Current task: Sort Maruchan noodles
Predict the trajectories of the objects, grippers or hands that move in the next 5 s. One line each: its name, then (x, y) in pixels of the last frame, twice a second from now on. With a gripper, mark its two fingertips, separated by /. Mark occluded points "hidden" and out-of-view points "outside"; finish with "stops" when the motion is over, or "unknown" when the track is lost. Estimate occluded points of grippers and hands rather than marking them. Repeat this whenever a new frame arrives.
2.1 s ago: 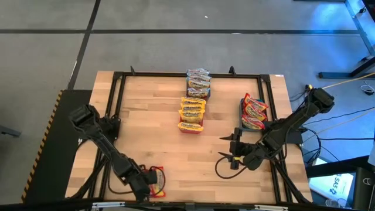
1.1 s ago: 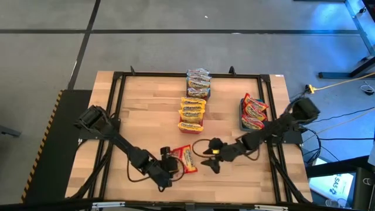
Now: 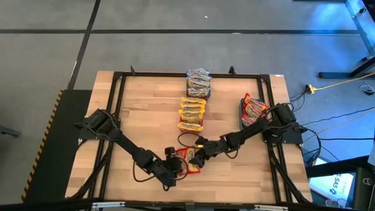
red noodle packet: (187, 161) (188, 160) (188, 160) (190, 159) (192, 158) (217, 140) (241, 127) (251, 124) hidden hidden (236, 117)
gray bin of red noodle packets: (253, 115) (253, 115) (253, 115) (253, 115) (253, 115) (253, 115) (253, 115) (253, 115) (252, 112) (250, 108) (238, 107)
robot's left gripper: (182, 162)/(183, 170) (173, 163)/(174, 171) (181, 162)/(182, 170) (185, 162)/(185, 170) (182, 161)/(183, 169) (180, 162)/(180, 169) (183, 159)/(184, 167) (187, 157)/(188, 165) stops
robot's right gripper: (189, 161)/(193, 156) (189, 161)/(193, 156) (187, 162)/(190, 157) (186, 160)/(189, 155) (189, 159)/(190, 156) (212, 142)/(213, 139) (244, 126)/(244, 123) (252, 130)/(252, 128) (254, 123)/(254, 120) (251, 120)/(251, 118) (238, 123)/(237, 121)

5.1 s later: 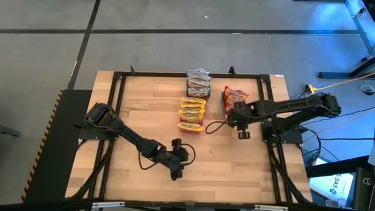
red noodle packet: (236, 117) (238, 115) (248, 110) (248, 110) (247, 110) (244, 115) (236, 123) (227, 126) (222, 127) stops
gray bin of red noodle packets: (235, 107) (232, 109) (232, 109) (232, 109) (232, 110) (227, 114) (231, 128) (223, 130) (221, 132) stops
robot's left gripper: (189, 156)/(190, 164) (202, 144)/(203, 152) (223, 125)/(224, 133) (226, 121)/(227, 128) (225, 122)/(225, 129) (224, 131)/(223, 133) (219, 144)/(219, 144) (215, 146)/(215, 147) stops
robot's right gripper: (235, 124)/(235, 122) (236, 123)/(236, 120) (246, 111)/(247, 108) (248, 110)/(248, 107) (247, 110)/(247, 107) (245, 116)/(245, 112) (238, 123)/(238, 120) (233, 129)/(233, 127) (224, 133)/(225, 130) (227, 137)/(227, 134) (226, 137)/(226, 134)

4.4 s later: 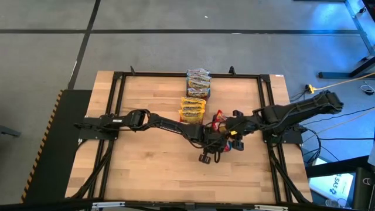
red noodle packet: (221, 128) (221, 129) (222, 130) (222, 131) (219, 132) (217, 132) (215, 132) stops
robot's left gripper: (215, 149)/(215, 149) (215, 148)/(215, 148) (213, 147)/(213, 148) (211, 146)/(211, 146) (206, 148)/(206, 149) (209, 148)/(209, 149) (209, 149)/(209, 150) (210, 149)/(210, 150) (208, 147)/(207, 147) (203, 146)/(203, 147) (204, 147)/(204, 148)
robot's right gripper: (225, 136)/(225, 134) (227, 137)/(228, 135) (228, 138)/(228, 135) (227, 134)/(227, 132) (227, 135)/(227, 132) (222, 138)/(222, 135) (217, 136)/(217, 133) (213, 136)/(213, 132) (218, 136)/(218, 128) (214, 129)/(214, 128) (208, 131)/(208, 131)

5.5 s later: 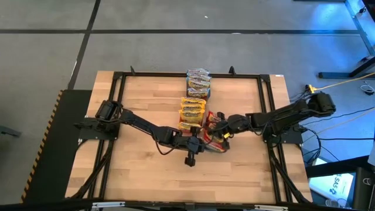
red noodle packet: (215, 135) (216, 135) (216, 135) (220, 134) (224, 132) (230, 129) (237, 125) stops
gray bin of red noodle packets: (216, 134) (217, 134) (217, 134) (220, 132) (224, 130) (230, 126) (236, 123) stops
robot's left gripper: (204, 148)/(204, 148) (201, 149)/(201, 150) (196, 148)/(196, 149) (187, 151)/(187, 152) (182, 153)/(182, 153) (182, 153)/(182, 154) (186, 152)/(186, 153) (191, 142)/(192, 143) (196, 150)/(196, 151) (195, 166)/(195, 167) (185, 150)/(184, 151)
robot's right gripper: (208, 134)/(208, 134) (213, 143)/(213, 143) (215, 142)/(215, 142) (208, 146)/(208, 146) (199, 144)/(199, 144) (215, 133)/(215, 133) (222, 124)/(222, 124) (216, 129)/(216, 129) (211, 122)/(211, 122) (205, 121)/(205, 121) (216, 116)/(216, 116)

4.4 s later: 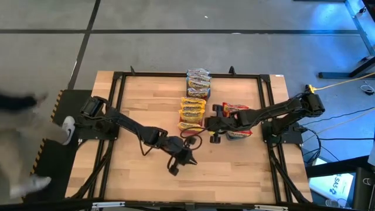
robot's left gripper: (197, 164)/(196, 165) (183, 152)/(183, 153) (186, 149)/(186, 150) (186, 149)/(186, 150) (187, 144)/(187, 145) (173, 117)/(173, 118) (164, 115)/(164, 116) (158, 114)/(158, 114) (152, 113)/(152, 113) (150, 113)/(150, 113) (149, 110)/(149, 111)
robot's right gripper: (206, 123)/(206, 123) (215, 116)/(215, 116) (217, 114)/(217, 114) (228, 110)/(228, 110) (222, 115)/(222, 115) (232, 115)/(232, 115) (240, 112)/(240, 112) (238, 115)/(238, 115) (237, 117)/(237, 117) (235, 117)/(235, 117) (234, 116)/(234, 116)

